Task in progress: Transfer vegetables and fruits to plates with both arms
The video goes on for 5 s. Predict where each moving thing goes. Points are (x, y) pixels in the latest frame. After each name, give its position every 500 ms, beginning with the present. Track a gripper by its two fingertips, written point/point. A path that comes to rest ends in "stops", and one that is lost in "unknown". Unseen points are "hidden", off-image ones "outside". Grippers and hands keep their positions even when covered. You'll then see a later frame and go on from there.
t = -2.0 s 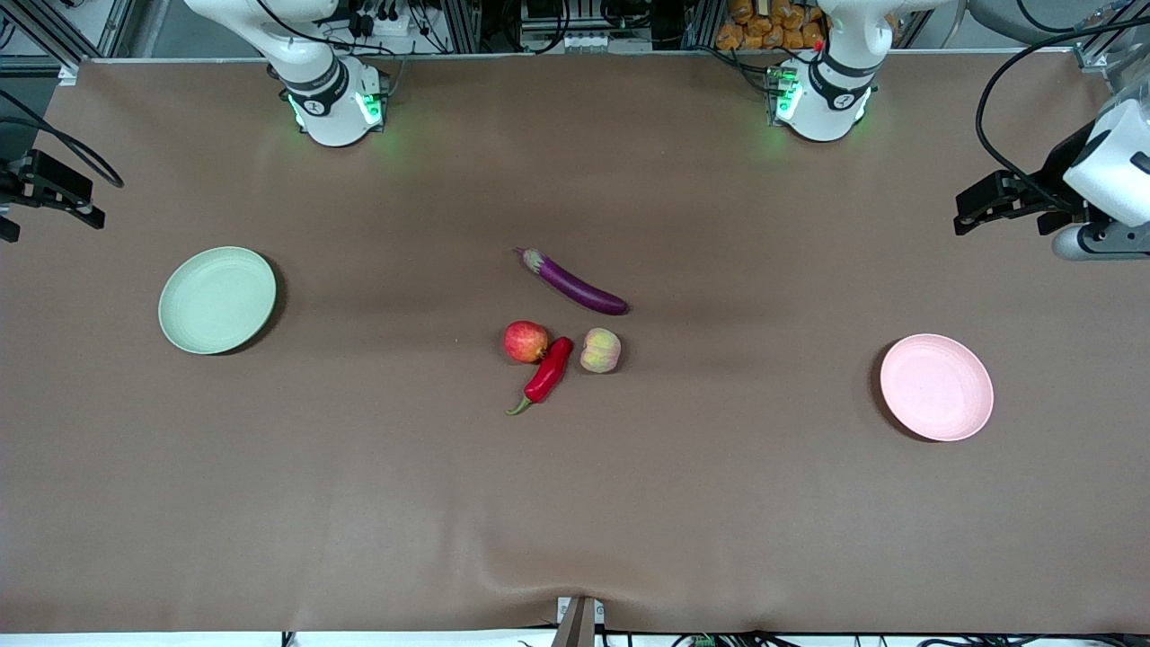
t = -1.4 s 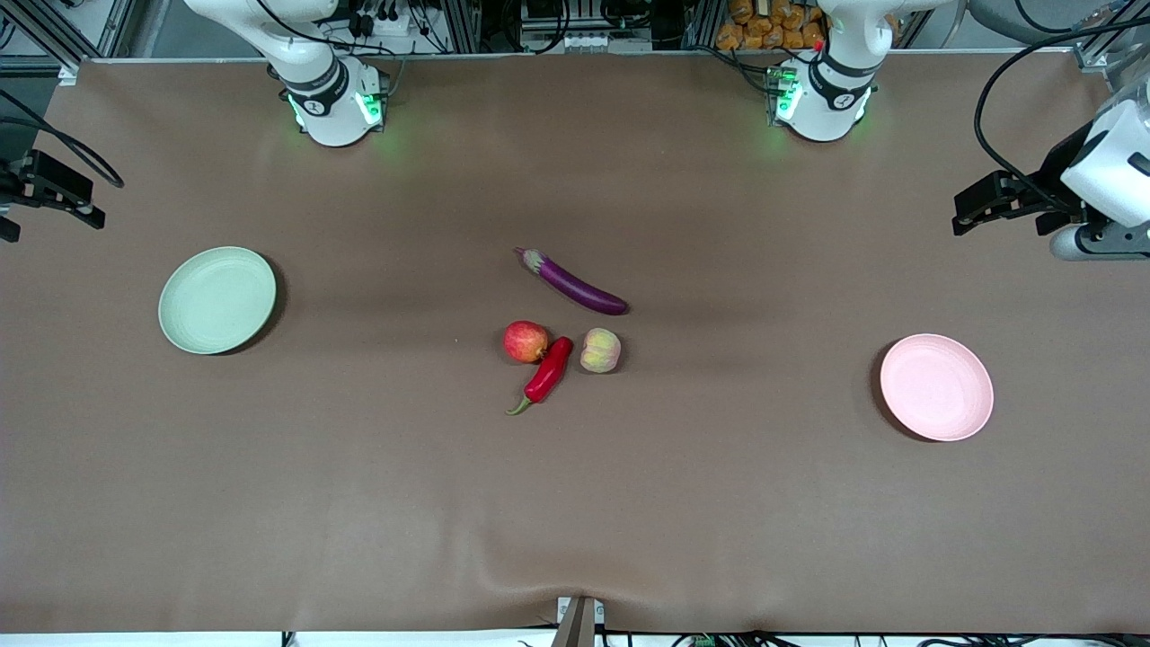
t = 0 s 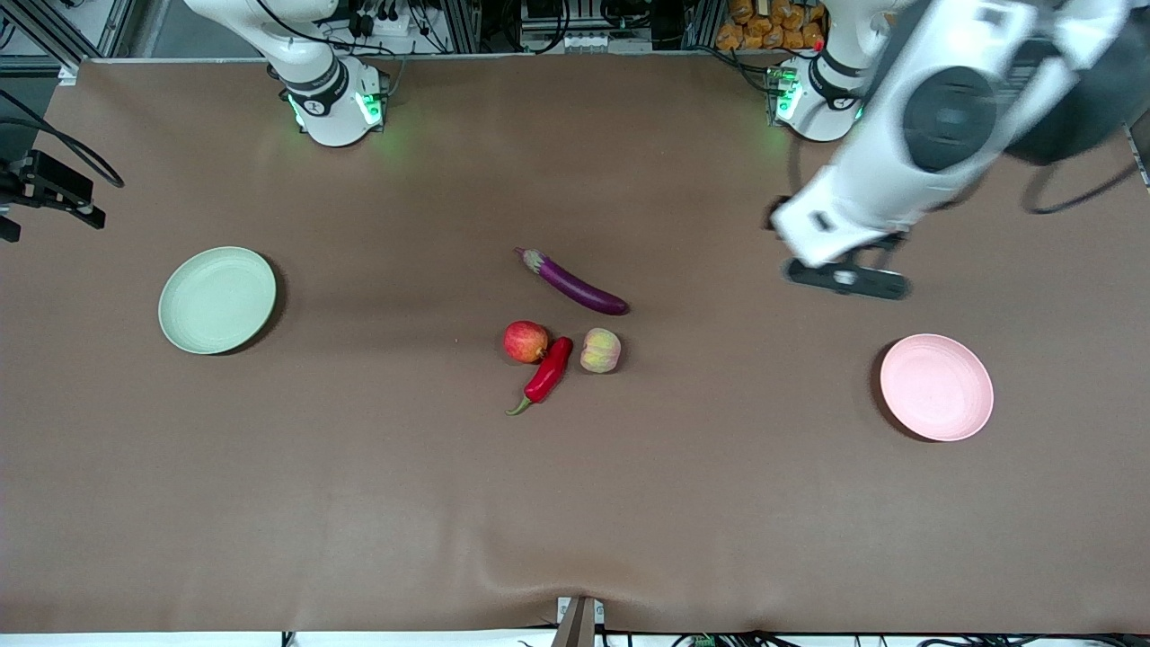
robot's left gripper: (779, 235)/(847, 246) (660, 252)/(719, 242) (634, 265)/(682, 235) (617, 287)/(653, 246) (604, 290)/(639, 251) (576, 295)/(609, 256) (565, 309)/(593, 271) (559, 320)/(586, 285) (545, 311)/(574, 279) (543, 312)/(571, 284) (551, 306)/(564, 294)
robot's right gripper: (22, 235)/(101, 223) (25, 232)/(103, 220) (27, 232)/(106, 219) (31, 230)/(109, 217) (54, 226)/(130, 210) (61, 233)/(136, 218) (64, 240)/(137, 224) (66, 246)/(139, 230) (72, 252)/(144, 237) (75, 248)/(146, 237) (103, 237)/(170, 231)

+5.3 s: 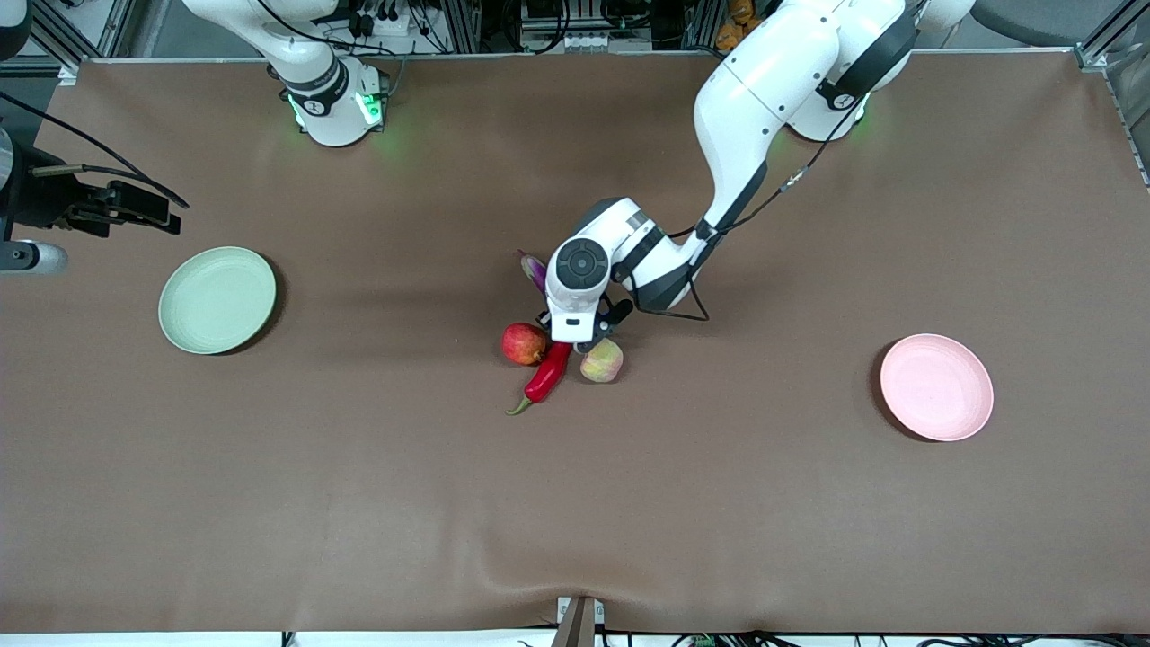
purple eggplant: (562, 295) (577, 280) (621, 278) (704, 303) (787, 327) (854, 350) (858, 361) (897, 376) (936, 390) (950, 390) (962, 390)
robot's left gripper: (556, 312)/(569, 299) (562, 290)/(575, 277) (627, 307)/(644, 295) (754, 341)/(774, 335) (820, 366)/(842, 365) (839, 383)/(860, 383) (844, 392)/(865, 392) (882, 402)/(904, 404) (918, 414)/(939, 418) (938, 409)/(958, 414) (933, 404)/(952, 409)
robot's right gripper: (111, 230)/(177, 226) (115, 226)/(180, 223) (167, 222)/(229, 225) (302, 259)/(362, 270) (454, 310)/(502, 332) (477, 330)/(516, 358) (487, 331)/(519, 362) (496, 327)/(528, 357) (506, 330)/(530, 354) (518, 325)/(547, 351) (509, 327)/(535, 352)

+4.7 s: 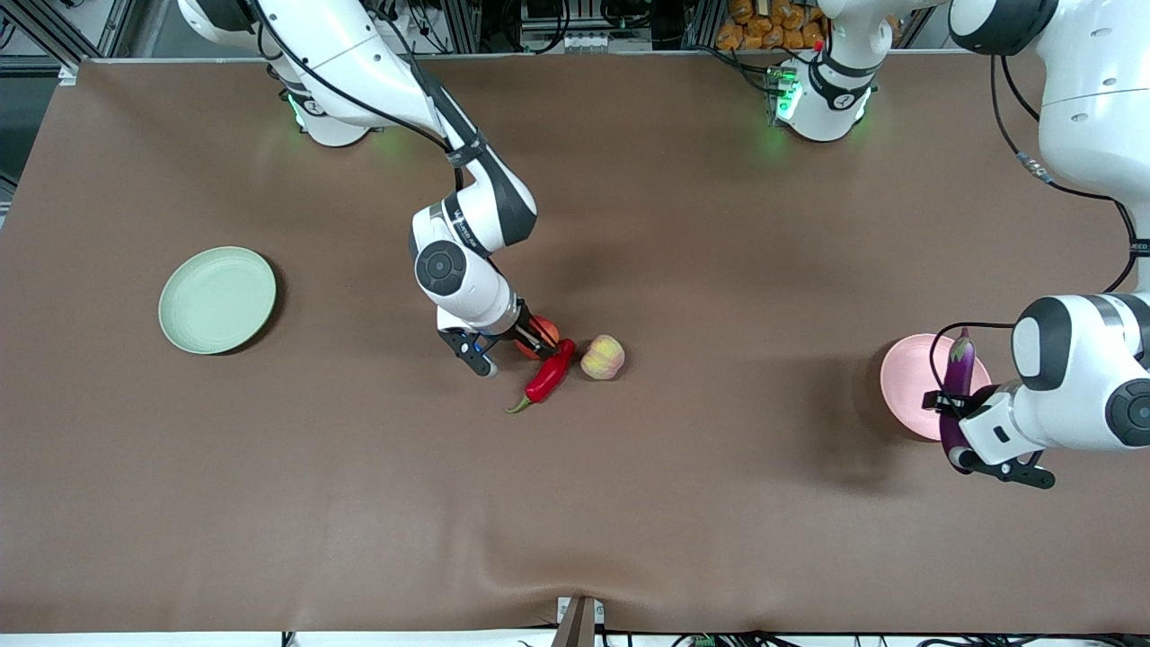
red pomegranate: (537, 338) (496, 345) (347, 359) (224, 321) (202, 292) (205, 280) stops
robot's left gripper: (935, 409)/(955, 414) (945, 399)/(963, 404) (952, 396)/(969, 401) (937, 393)/(958, 398) (920, 390)/(965, 402) (914, 402)/(961, 413) (859, 407)/(907, 423) (742, 373)/(786, 403) (628, 342)/(666, 382) (552, 341)/(585, 383) (522, 336)/(555, 371)
robot's right gripper: (519, 327)/(546, 351) (476, 335)/(506, 359) (321, 359)/(361, 366) (187, 327)/(225, 323) (174, 291)/(206, 287) (179, 284)/(216, 280) (138, 307)/(179, 295) (91, 314)/(141, 302) (27, 254)/(84, 245) outside/(54, 204) (1, 221)/(63, 209)

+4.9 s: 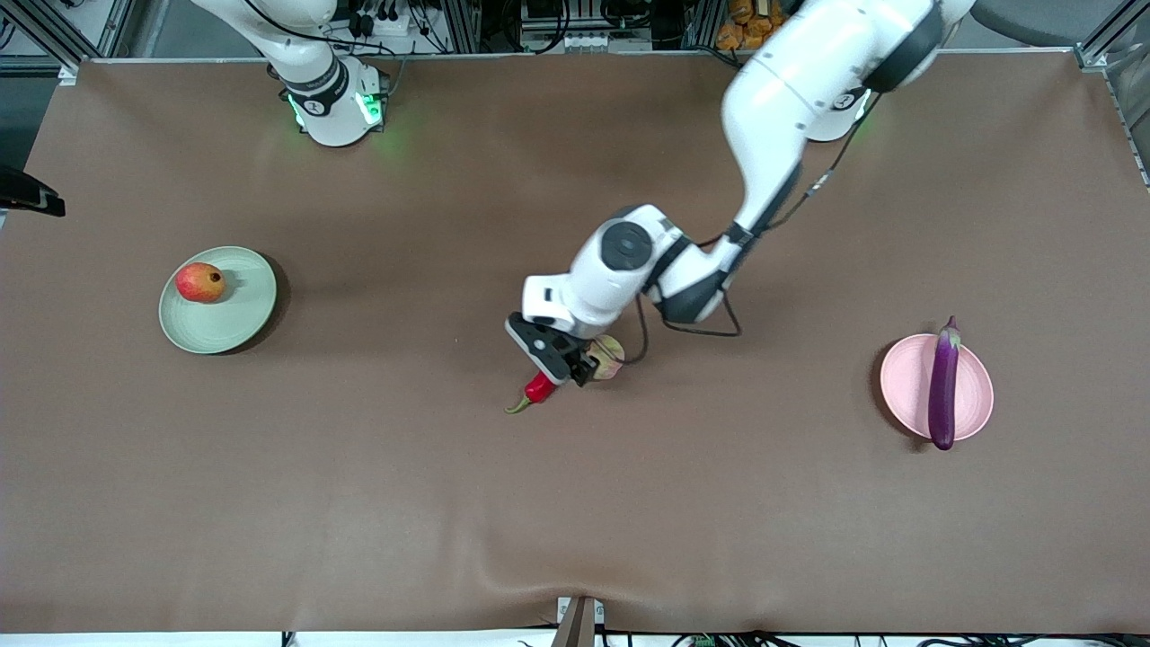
red chili pepper: (548, 374) (548, 374) (547, 374) (545, 374) (542, 377) (575, 383) (729, 409) (884, 393) (917, 383) (946, 403) (930, 415)
robot's left gripper: (529, 340)/(562, 377) (528, 347)/(561, 380) (525, 353)/(558, 385) (526, 362)/(553, 388) (531, 375)/(544, 388) (559, 377)/(574, 391) (705, 404)/(727, 415) (868, 400)/(889, 404) (901, 391)/(921, 392) (932, 412)/(953, 414) (916, 421)/(936, 423)
robot's right gripper: (0, 220)/(62, 209) (3, 221)/(64, 209) (6, 221)/(67, 209) (9, 222)/(70, 209) (11, 223)/(71, 210) (85, 230)/(146, 226) (232, 248)/(291, 255) (362, 291)/(418, 300) (511, 331)/(555, 356) (534, 352)/(572, 380) (568, 348)/(605, 375)

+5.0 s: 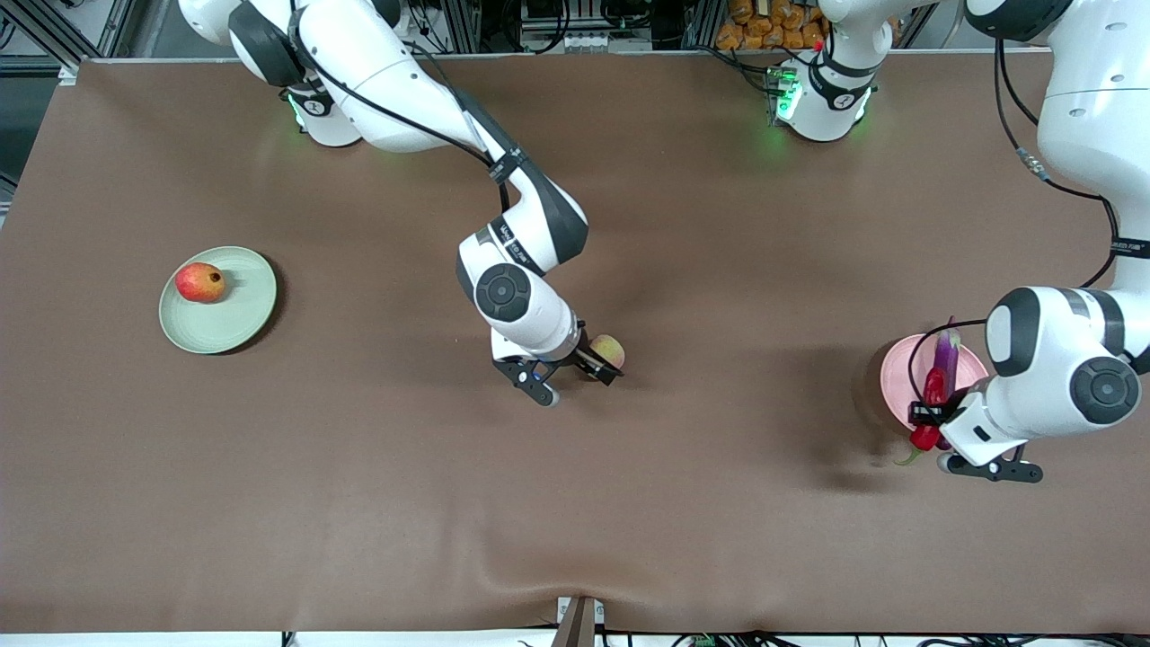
yellow-green peach: (602, 358) (602, 358) (601, 360) (581, 365) (509, 381) (386, 374) (308, 346) (243, 326) (225, 313) (234, 308) (243, 303)
robot's left gripper: (915, 421)/(935, 423) (913, 418)/(934, 420) (925, 416)/(946, 419) (910, 409)/(949, 414) (903, 407)/(956, 413) (876, 392)/(933, 396) (881, 351)/(948, 354) (857, 320)/(927, 327) (856, 305)/(927, 312) (889, 308)/(961, 318) (885, 292)/(961, 300)
robot's right gripper: (569, 347)/(606, 375) (583, 342)/(619, 369) (592, 343)/(623, 366) (580, 353)/(607, 376) (496, 358)/(525, 384) (368, 358)/(405, 376) (298, 339)/(336, 346) (227, 318)/(263, 320) (216, 307)/(250, 308) (221, 299)/(255, 300) (201, 316)/(245, 314)

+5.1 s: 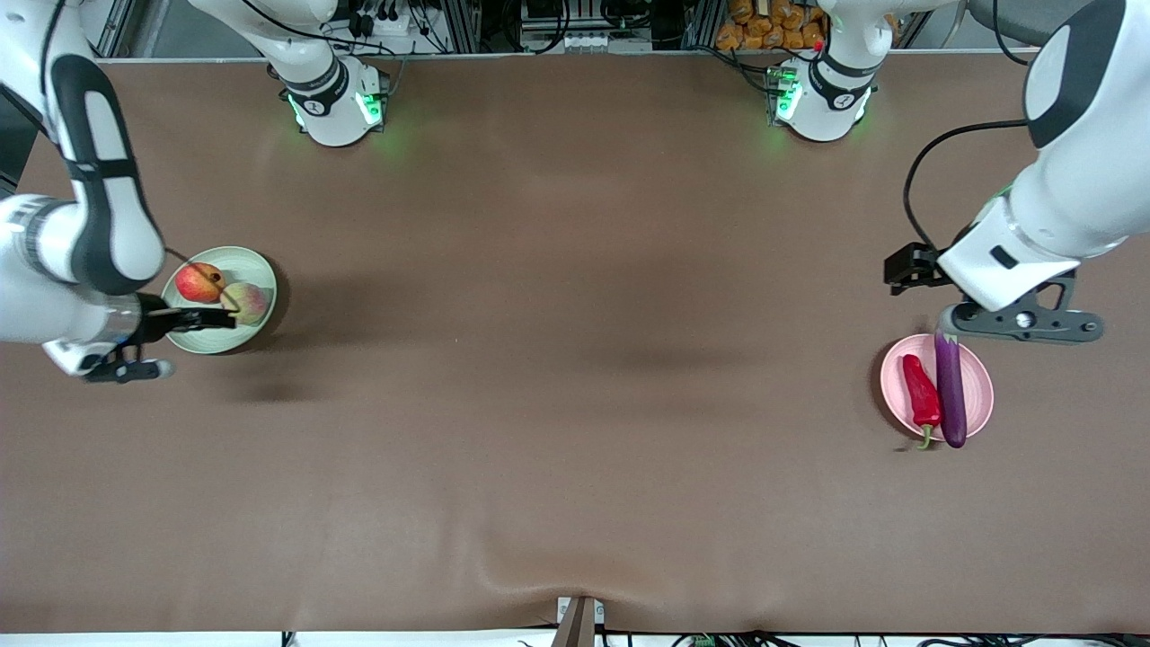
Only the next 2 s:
robot's left gripper: (895, 290)/(971, 297) (932, 271)/(1010, 275) (966, 250)/(1044, 252) (960, 235)/(1036, 237) (959, 241)/(1033, 243)
robot's right gripper: (186, 326)/(232, 322) (85, 341)/(145, 331) (17, 273)/(93, 266) (17, 200)/(98, 205) outside/(83, 205)

